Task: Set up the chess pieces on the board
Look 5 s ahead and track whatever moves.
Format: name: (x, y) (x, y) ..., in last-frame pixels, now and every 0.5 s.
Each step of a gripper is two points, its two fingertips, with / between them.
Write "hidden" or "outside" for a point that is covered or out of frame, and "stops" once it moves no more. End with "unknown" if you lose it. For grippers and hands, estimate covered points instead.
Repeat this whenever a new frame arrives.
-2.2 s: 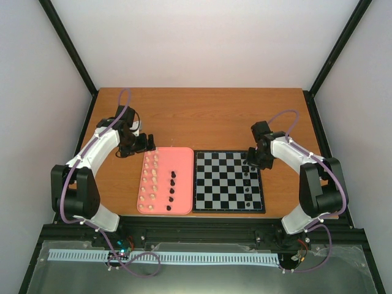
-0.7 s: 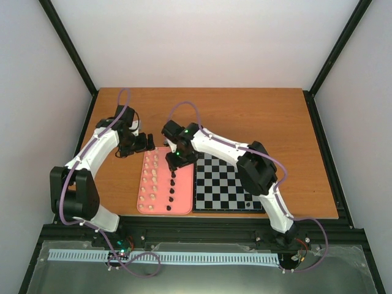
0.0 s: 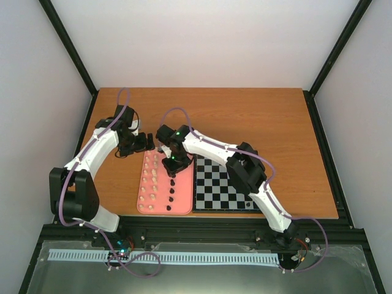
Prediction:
black chess piece: (173, 175) (172, 176) hidden hidden hidden hidden (254, 175) (254, 175) (254, 175) (254, 175) hidden
robot's right gripper: (170, 176)/(175, 173) (172, 175)/(174, 174) (175, 162)/(177, 161) (216, 158)/(218, 157) (254, 170)/(256, 171) (258, 173)/(260, 173) (255, 172)/(257, 172) (255, 172)/(257, 173) (253, 172)/(258, 173) (251, 166)/(260, 168) (188, 159)/(199, 155)

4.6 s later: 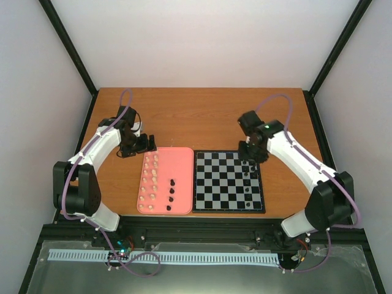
black chess piece: (173, 183) (173, 183) (173, 183) (173, 183) (173, 183) hidden hidden hidden hidden hidden (255, 181)
robot's right gripper: (241, 158)/(252, 159) (177, 168)/(188, 164) (168, 184)/(176, 179) (169, 187)/(176, 182) (172, 184)/(175, 182) (178, 168)/(180, 167) (233, 156)/(235, 156) (258, 175)/(260, 176) (256, 180)/(258, 181) stops

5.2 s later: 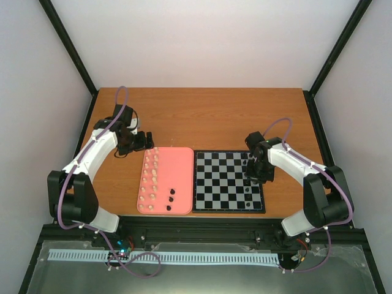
black chess piece: (173, 192) (173, 192) (173, 192) (173, 192) (173, 192) (173, 192) hidden hidden hidden (255, 187) (255, 188)
robot's right gripper: (255, 182)/(257, 182) (252, 178)/(261, 180) (198, 160)/(208, 158) (169, 188)/(176, 183) (168, 195)/(175, 190) (171, 191)/(173, 190) (183, 175)/(184, 175) (257, 178)/(258, 178) (257, 183)/(258, 184) (256, 185)/(257, 185) (257, 187)/(258, 187)

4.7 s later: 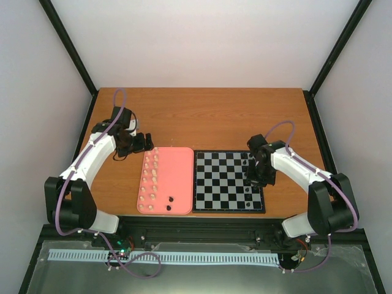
robot's right gripper: (256, 185)/(257, 185) (257, 187)/(258, 188) (255, 187)/(258, 188) (252, 181)/(262, 183) (207, 164)/(217, 162) (170, 193)/(177, 188) (168, 201)/(174, 196) (171, 203)/(174, 200) (176, 196)/(177, 195) (221, 181)/(223, 181) (258, 196)/(259, 196)

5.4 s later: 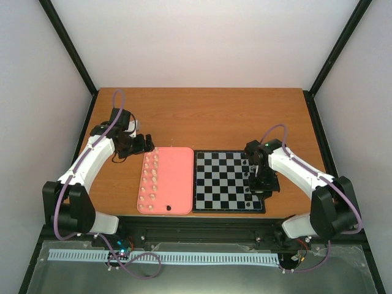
robot's right gripper: (261, 199)/(262, 199) (256, 197)/(257, 197) (257, 199)/(258, 200) (254, 198)/(261, 198) (248, 179)/(256, 178) (177, 181)/(183, 177) (164, 205)/(169, 199) (165, 210)/(170, 205) (166, 209)/(169, 207) (170, 205)/(171, 204) (235, 184)/(236, 184)

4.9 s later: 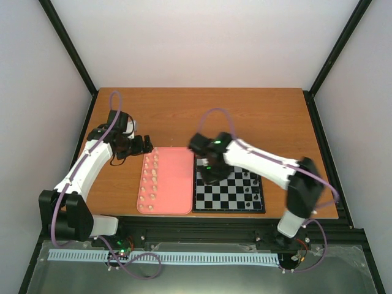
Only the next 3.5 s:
robot's right gripper: (211, 182)/(212, 182) (258, 201)/(260, 201) (256, 201)/(258, 201) (258, 203)/(260, 203) (257, 201)/(260, 202) (257, 202)/(260, 203) (256, 202)/(262, 204) (247, 176)/(264, 180)

